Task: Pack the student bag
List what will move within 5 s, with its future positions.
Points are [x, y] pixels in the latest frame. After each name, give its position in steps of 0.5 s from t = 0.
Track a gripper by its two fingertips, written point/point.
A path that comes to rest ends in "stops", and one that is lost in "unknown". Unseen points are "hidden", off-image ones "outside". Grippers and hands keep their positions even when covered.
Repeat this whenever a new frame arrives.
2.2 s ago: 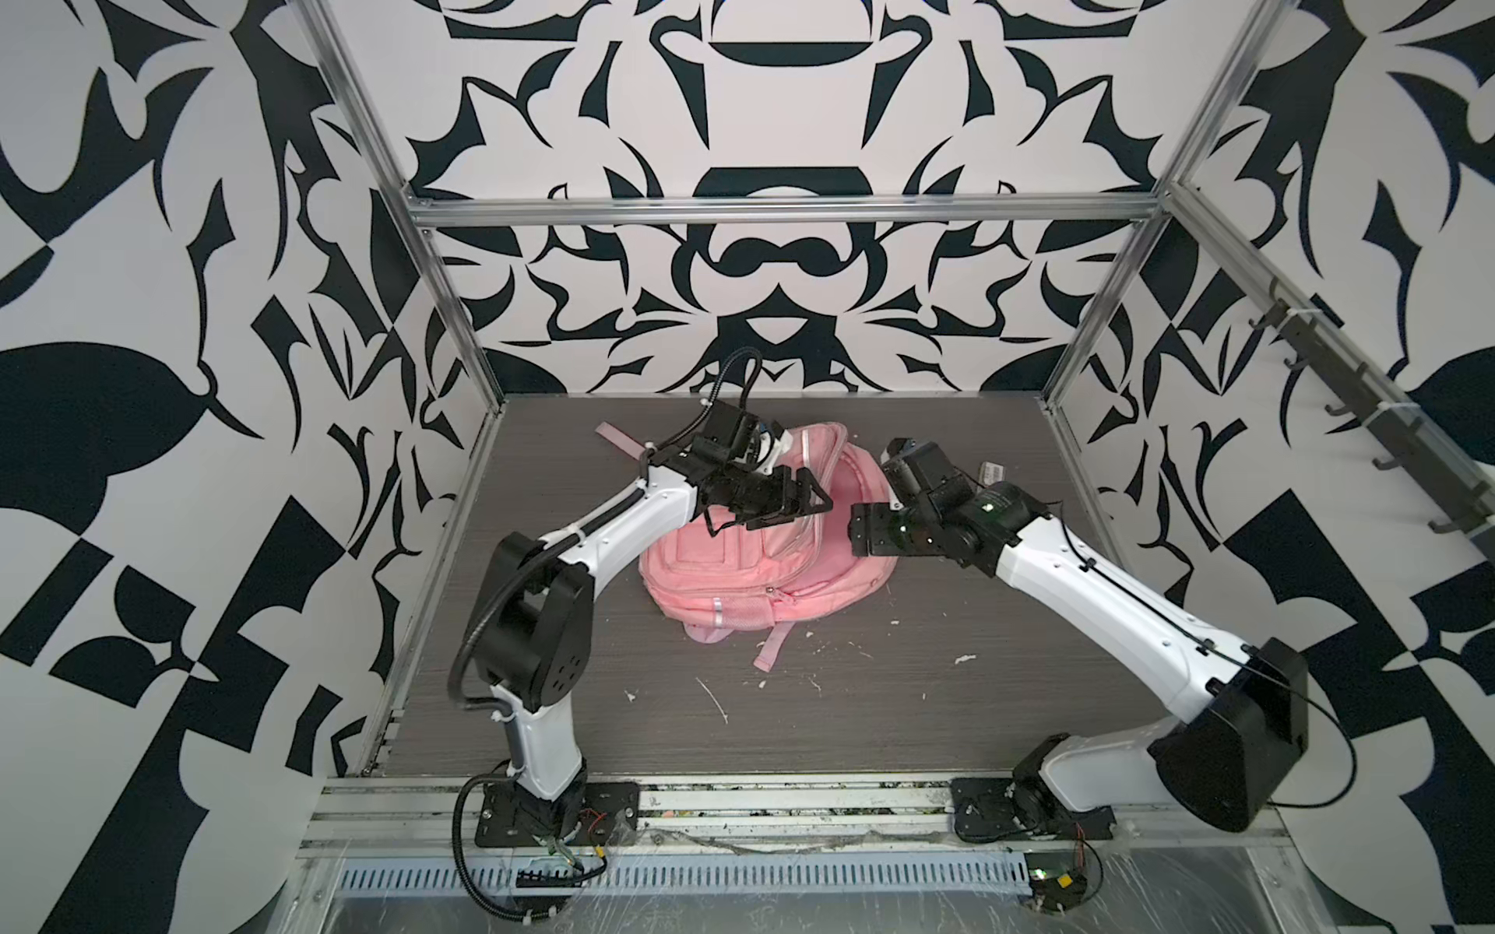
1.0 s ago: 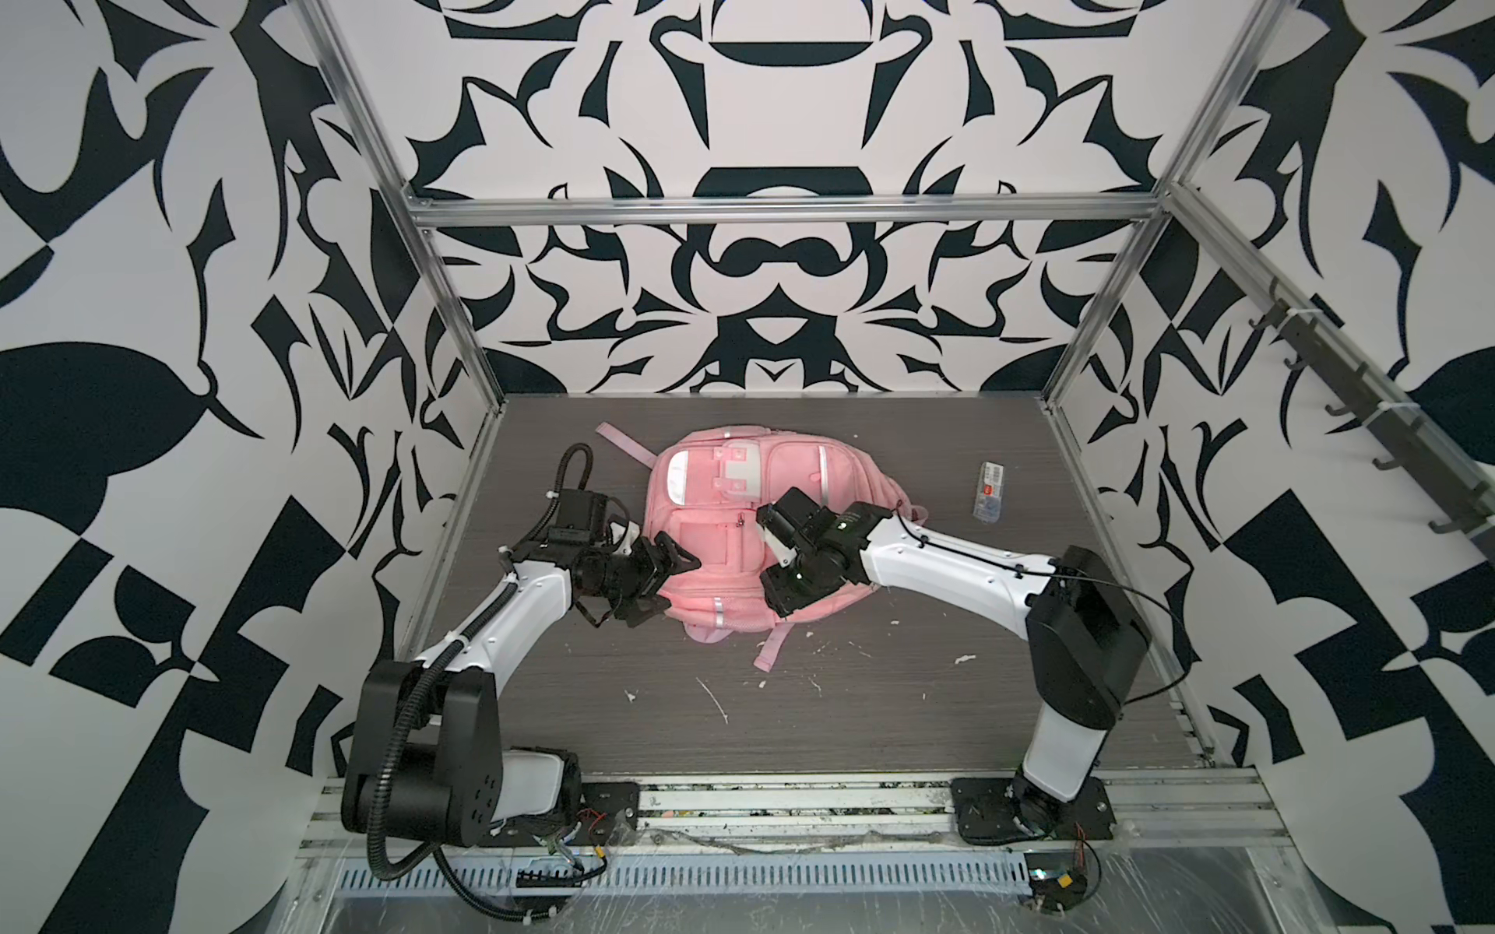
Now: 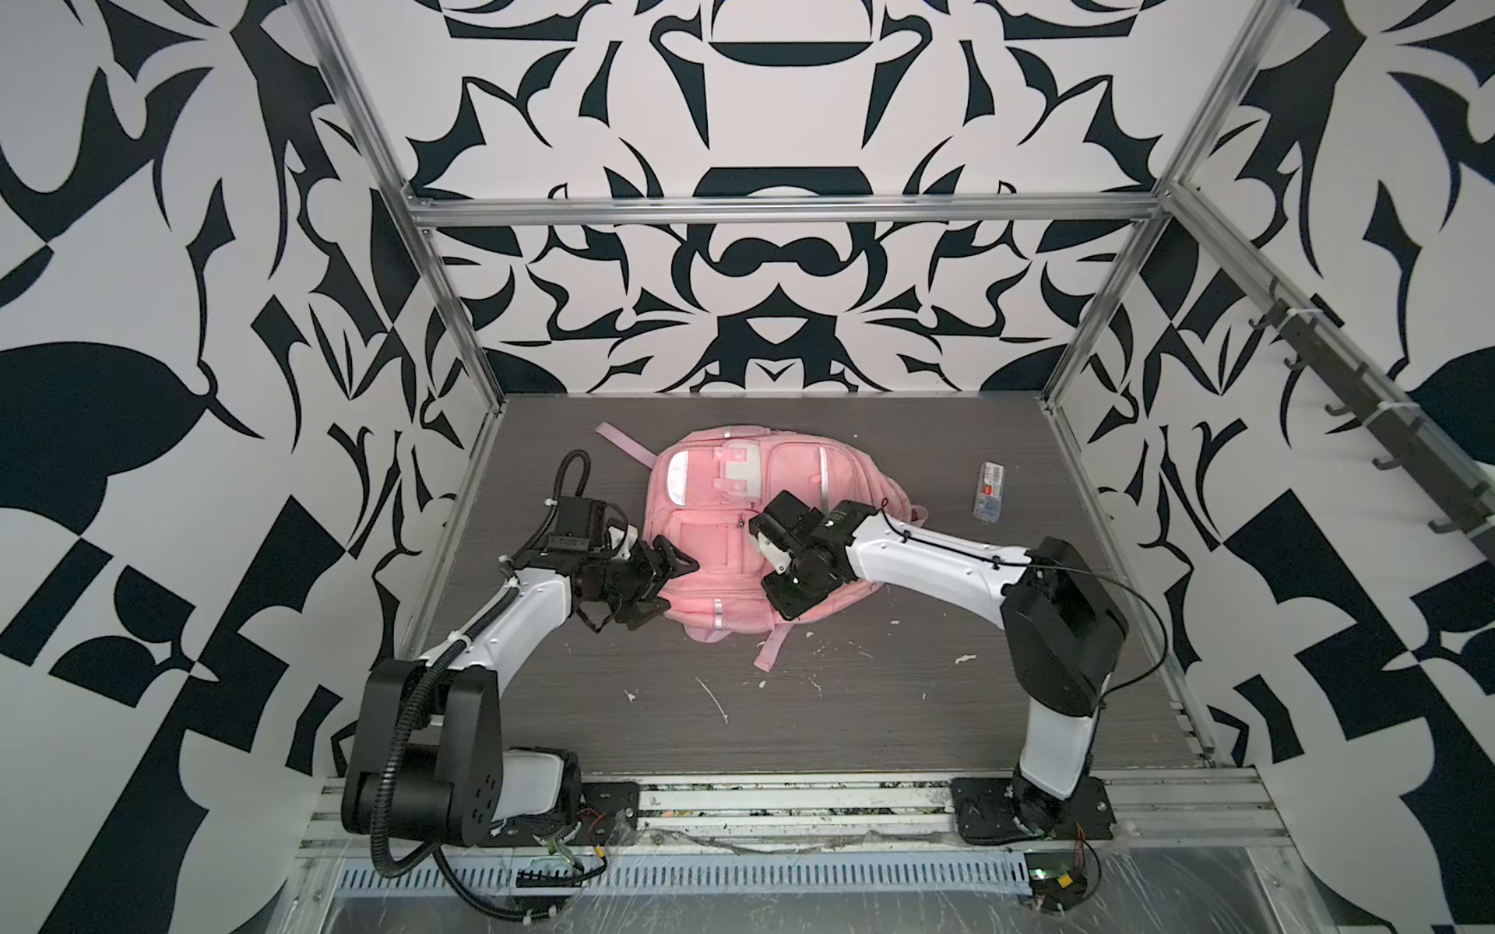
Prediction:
pink backpack: [769, 528] [769, 528] [772, 531] [776, 537] [759, 536] [763, 538] [742, 534] [747, 530] [742, 532] [735, 529] [727, 529]
robot's left gripper: [668, 603]/[696, 566] [665, 603]/[694, 565] [652, 603]/[679, 565] [642, 610]/[676, 567] [670, 632]/[689, 604] [669, 588]/[670, 587] [637, 582]/[638, 580] [614, 552]/[648, 511] [704, 593]/[719, 570] [693, 572]/[696, 567] [680, 563]/[684, 558]
robot's right gripper: [782, 605]/[789, 601] [785, 602]/[790, 599] [815, 596]/[819, 592] [855, 594]/[860, 590] [780, 606]/[784, 601] [796, 613]/[799, 608] [842, 595]/[845, 590] [820, 584]/[823, 579] [763, 601]/[766, 596] [776, 603]/[779, 598] [832, 543]/[834, 541]

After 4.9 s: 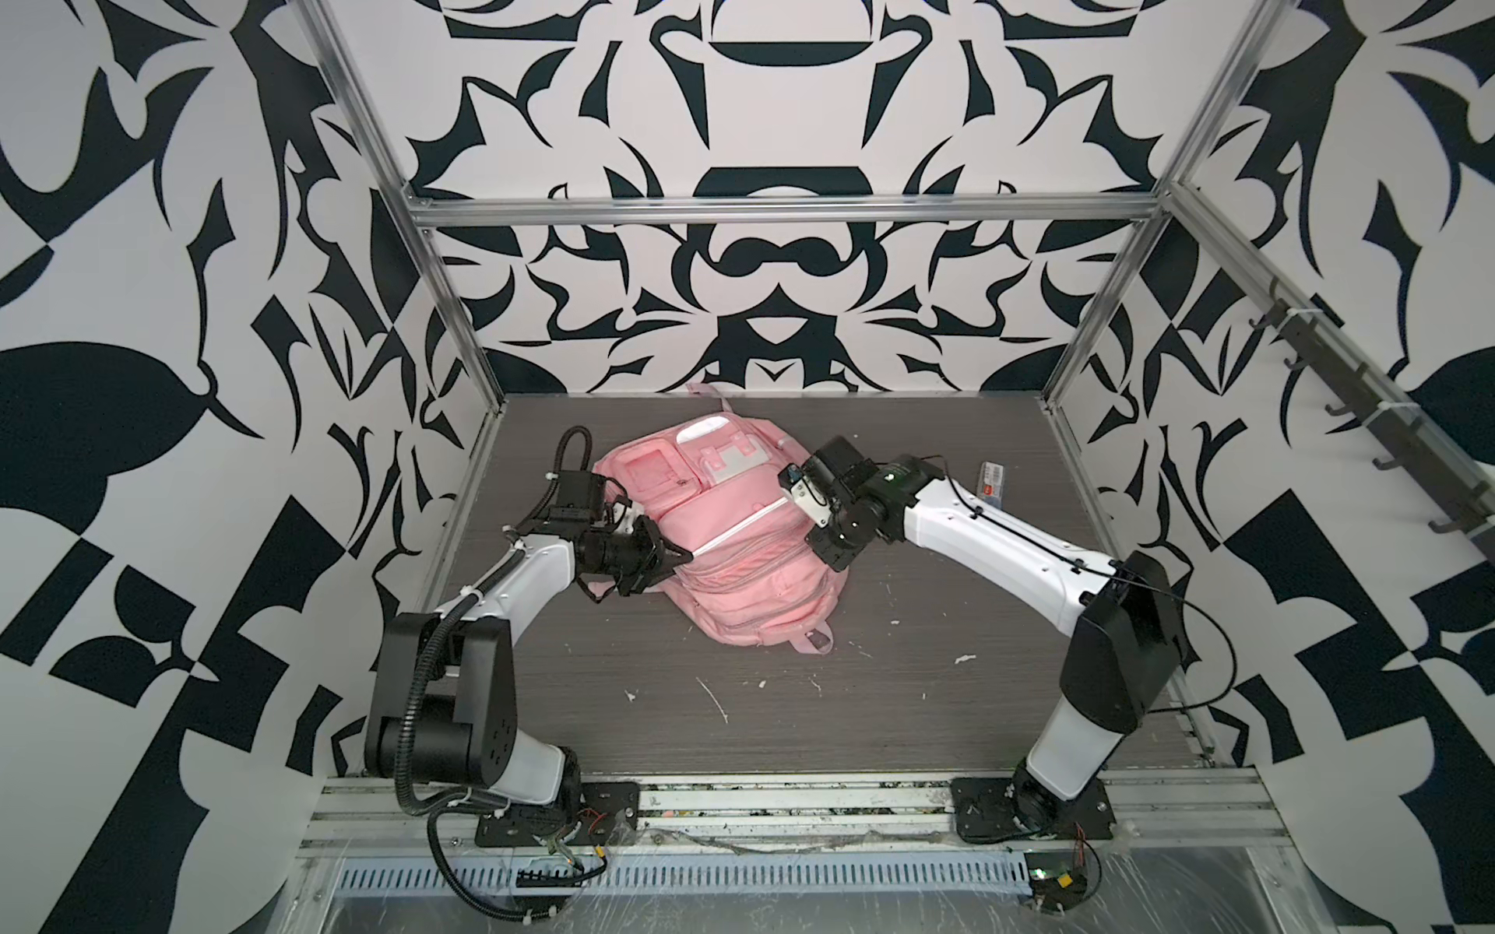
pink backpack: [726, 528] [731, 532] [684, 551] [687, 556] [689, 556] [685, 552] [684, 548] [690, 542] [694, 539] [696, 540] [706, 545]
robot's left gripper: [684, 563]/[688, 558] [622, 547]/[674, 523] [642, 641]/[687, 602] [667, 622]/[678, 604] [657, 609]/[658, 606] [653, 602]/[654, 600] [649, 599]/[651, 596] [652, 593]/[654, 591] [662, 591]/[664, 589] stops
robot's right gripper: [830, 545]/[833, 542] [824, 544]/[826, 542] [737, 591]/[739, 588] [729, 611]/[730, 609] [748, 600]/[750, 598] [780, 551]/[782, 549] [778, 524]/[780, 523] [805, 508]/[833, 490] [777, 528]/[810, 501] [759, 554]/[784, 524] [753, 554]/[771, 522]

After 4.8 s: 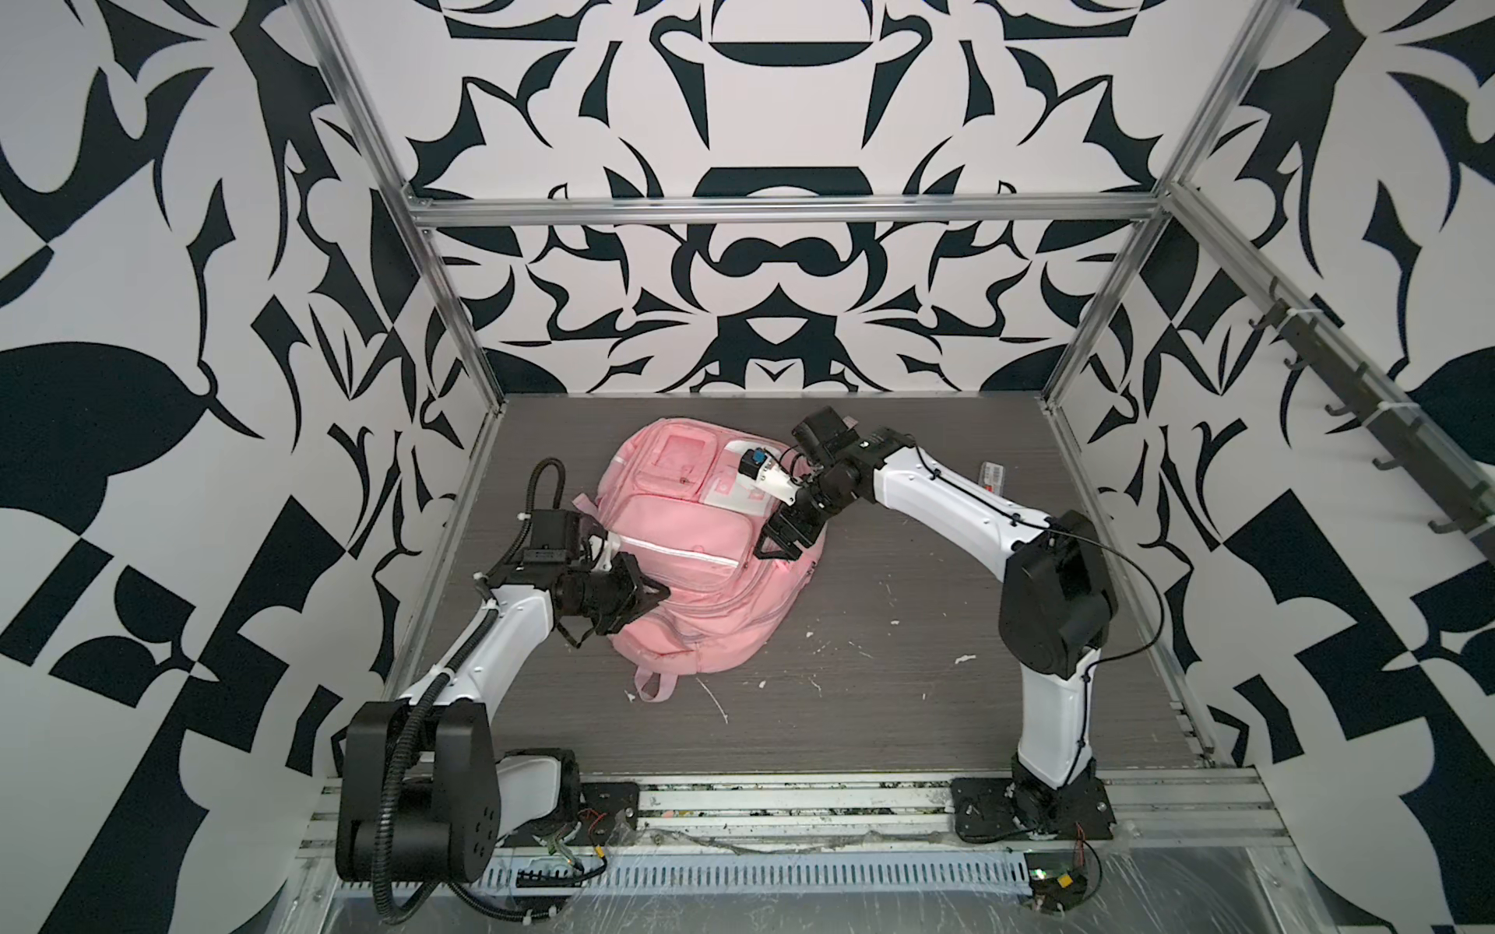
robot's right gripper: [755, 555]/[775, 524] [746, 571]/[760, 537] [746, 576]/[755, 554] [745, 591]/[752, 571] [746, 597]/[749, 588] [758, 595]/[762, 579] [762, 595]/[767, 578] [783, 611]/[789, 591] [764, 606]/[774, 574] [763, 601]/[771, 574] [768, 594]/[770, 586]

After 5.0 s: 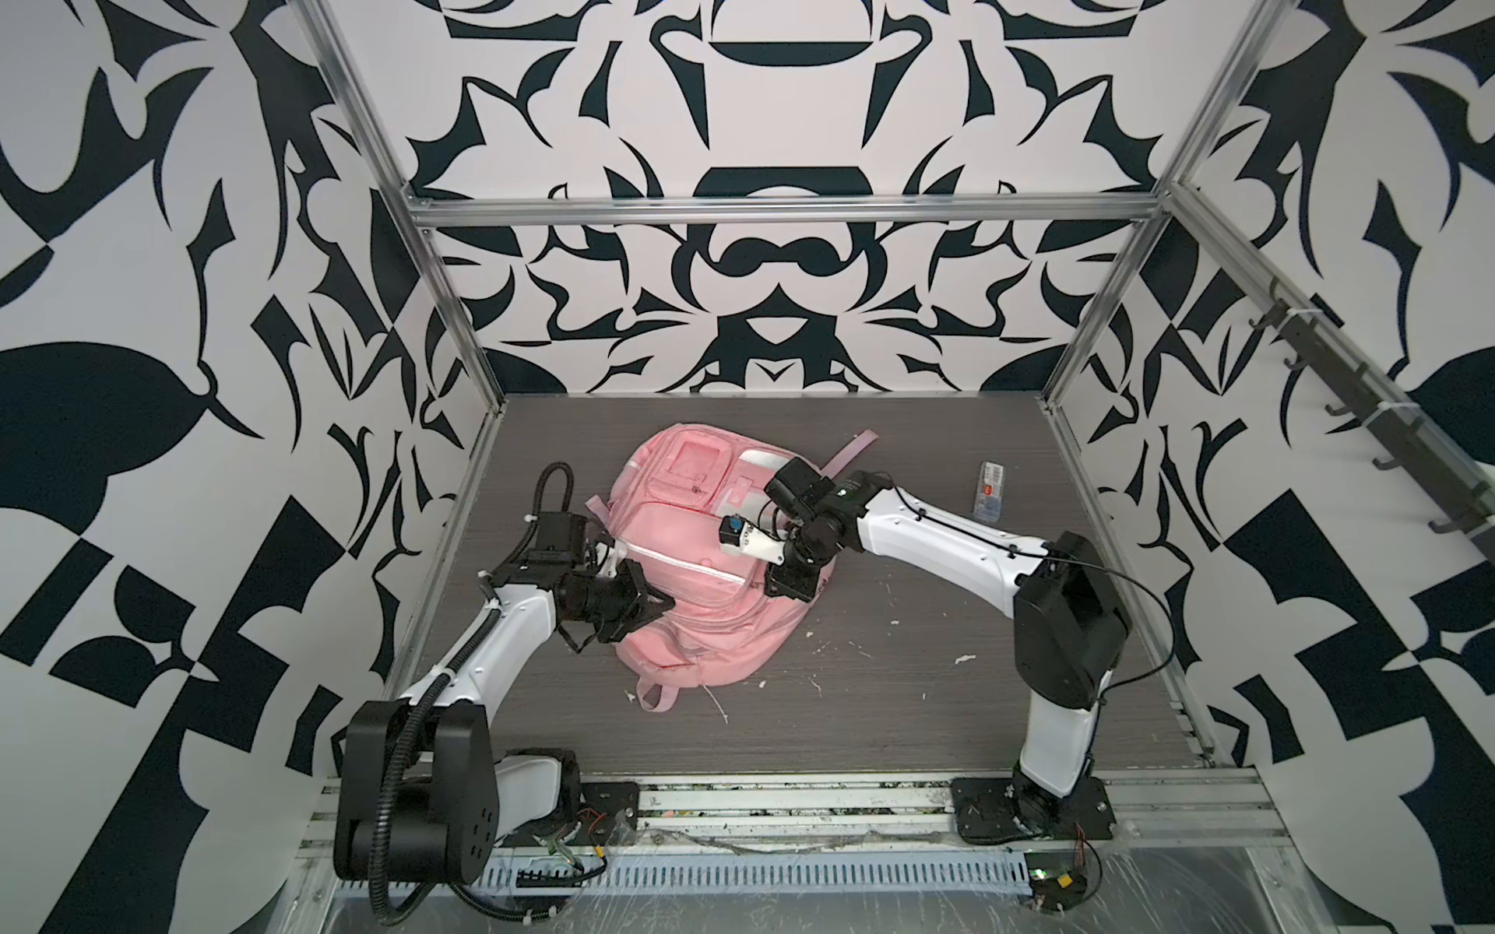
robot's left gripper: [670, 607]/[672, 604] [669, 602]/[671, 600] [689, 606]/[691, 603] [671, 607]/[708, 578] [624, 531]/[670, 499] [640, 518]/[671, 498] [654, 542]/[663, 535] [659, 595]/[672, 584] [655, 602]/[675, 584] [664, 607]/[682, 587] [680, 599]/[684, 595]
robot's right gripper: [768, 594]/[770, 586] [772, 596]/[772, 594] [774, 613]/[775, 611] [769, 617]/[770, 615] [776, 612]/[777, 610] [781, 605]/[782, 603] [800, 594]/[801, 593] [816, 558]/[817, 557] stops

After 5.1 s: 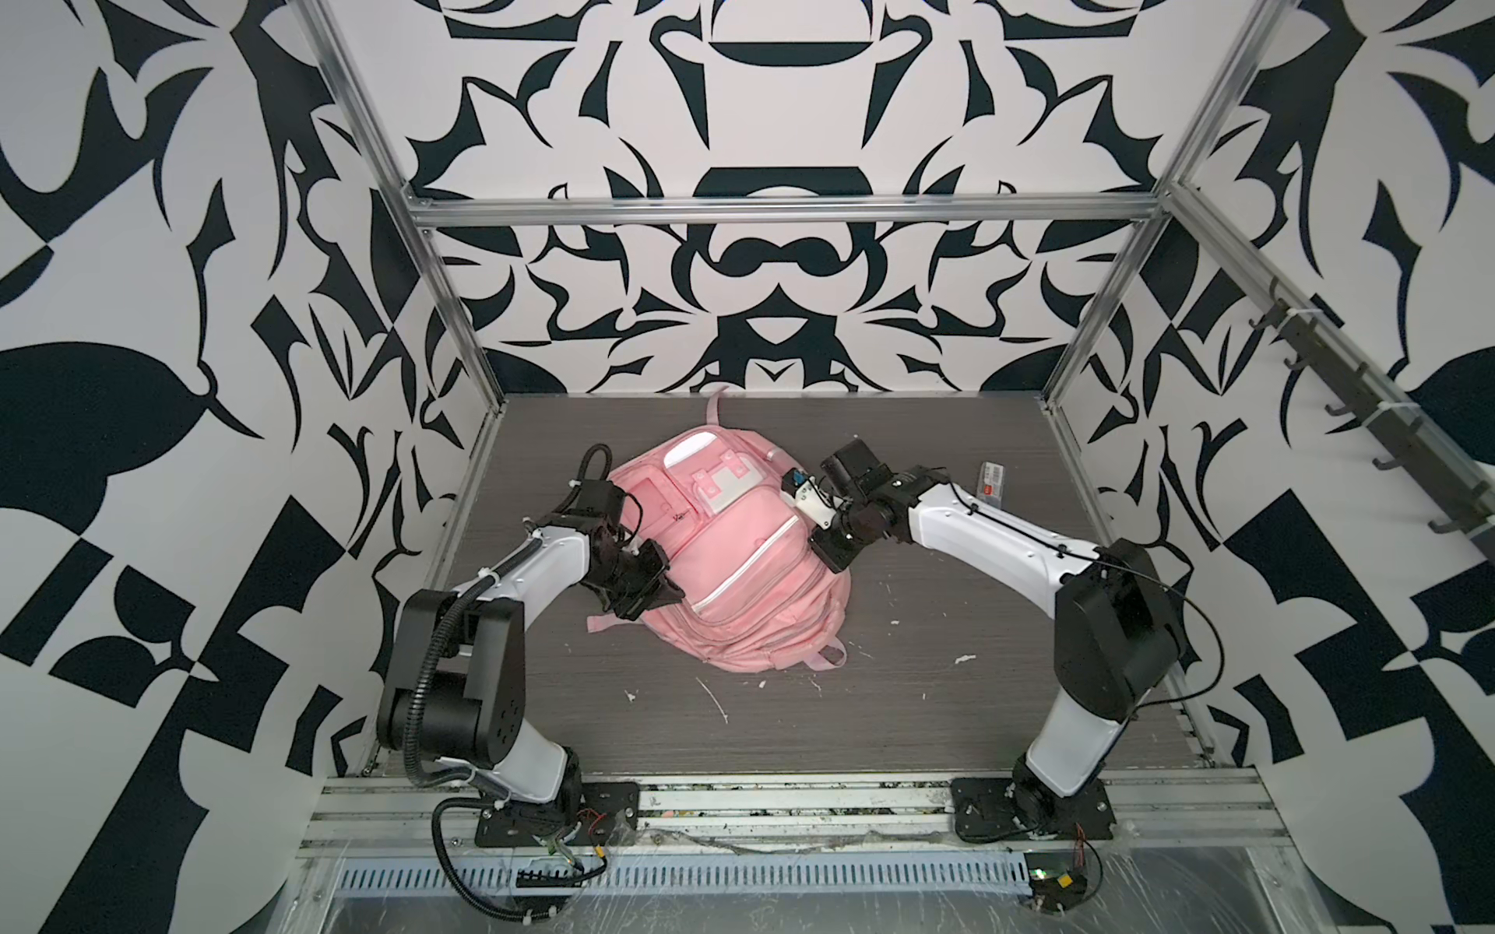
pink backpack: [731, 549] [735, 553] [732, 564] [734, 558] [736, 555] [740, 551] [744, 548] [753, 543] stops
robot's left gripper: [682, 597]/[683, 596] [691, 588]/[692, 586] [701, 554]/[702, 553] [654, 540]/[670, 518] [650, 540]/[668, 528] [669, 562]/[683, 555] [682, 559]/[684, 557] [690, 548]/[692, 545] [706, 540]/[708, 537] stops
robot's right gripper: [814, 550]/[815, 549] [826, 571]/[827, 569] [792, 619]/[793, 617] [808, 600]/[809, 598] [814, 593]/[815, 591] [819, 588]/[821, 586] [824, 577]/[825, 576] [824, 582]/[825, 580] [785, 588]/[786, 586] [762, 587]/[763, 586] [764, 583]/[766, 582]

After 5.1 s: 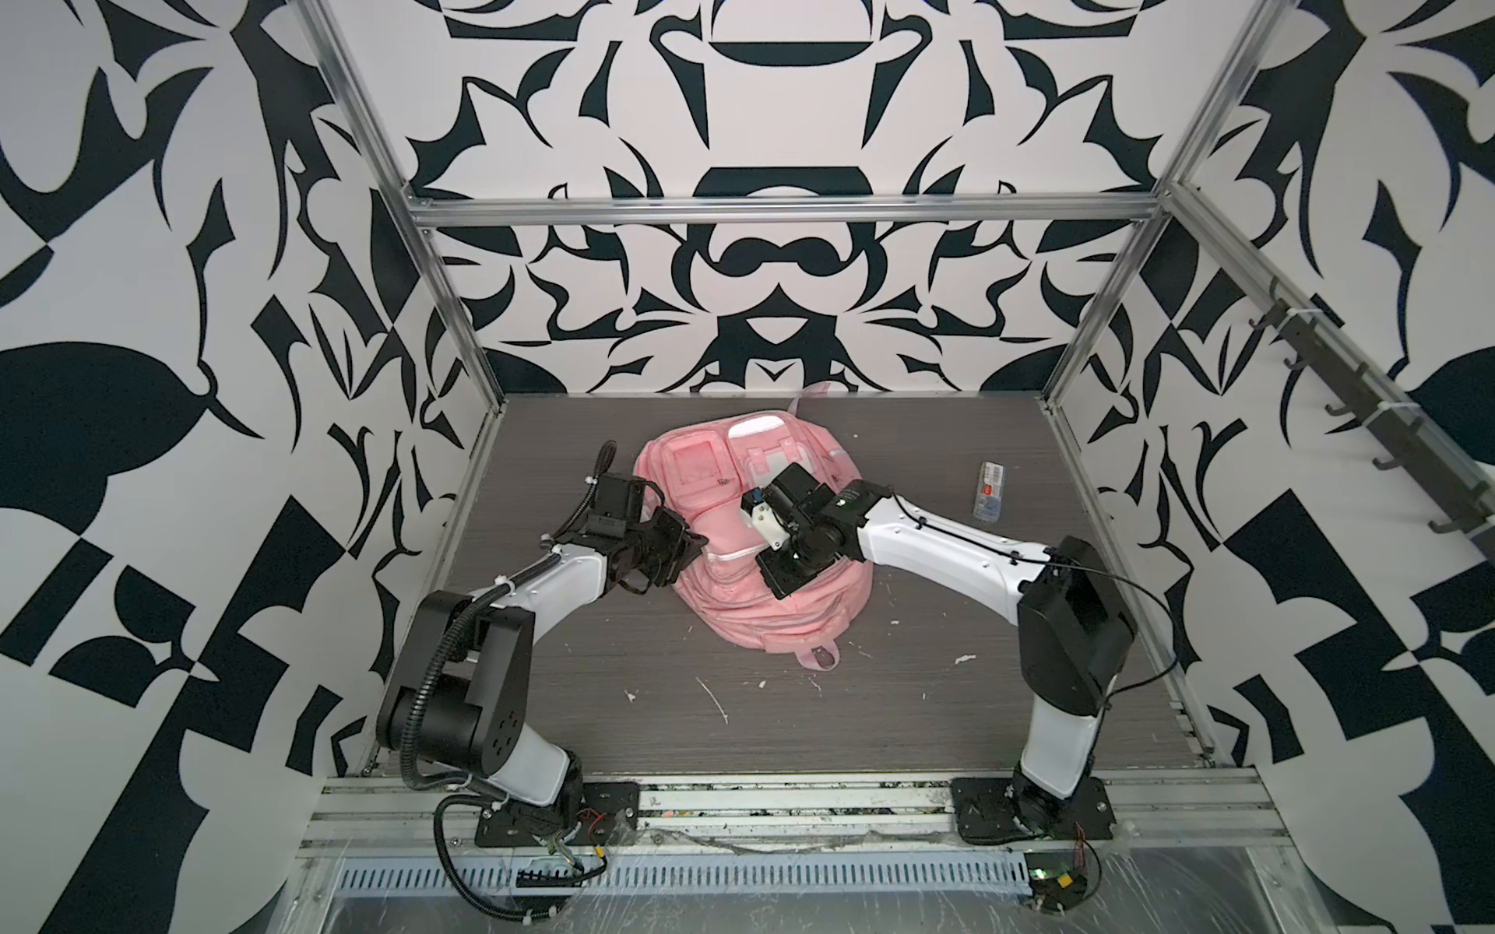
robot's left gripper: [708, 546]/[709, 543] [712, 551]/[713, 548] [713, 551]/[714, 548] [714, 563]/[720, 542] [698, 563]/[714, 548] [746, 561]/[784, 561] [727, 598]/[767, 613] [701, 616]/[730, 619] [724, 614]/[726, 614] [715, 599]/[717, 600] [710, 587]/[711, 587]
robot's right gripper: [765, 583]/[767, 582] [752, 602]/[753, 601] [722, 595]/[723, 594] [701, 595]/[717, 583] [828, 515]/[853, 513] [849, 515]/[878, 526] [854, 525]/[888, 543] [828, 564]/[866, 579] [838, 585]/[875, 598] [849, 610]/[878, 618] [853, 612]/[868, 616]

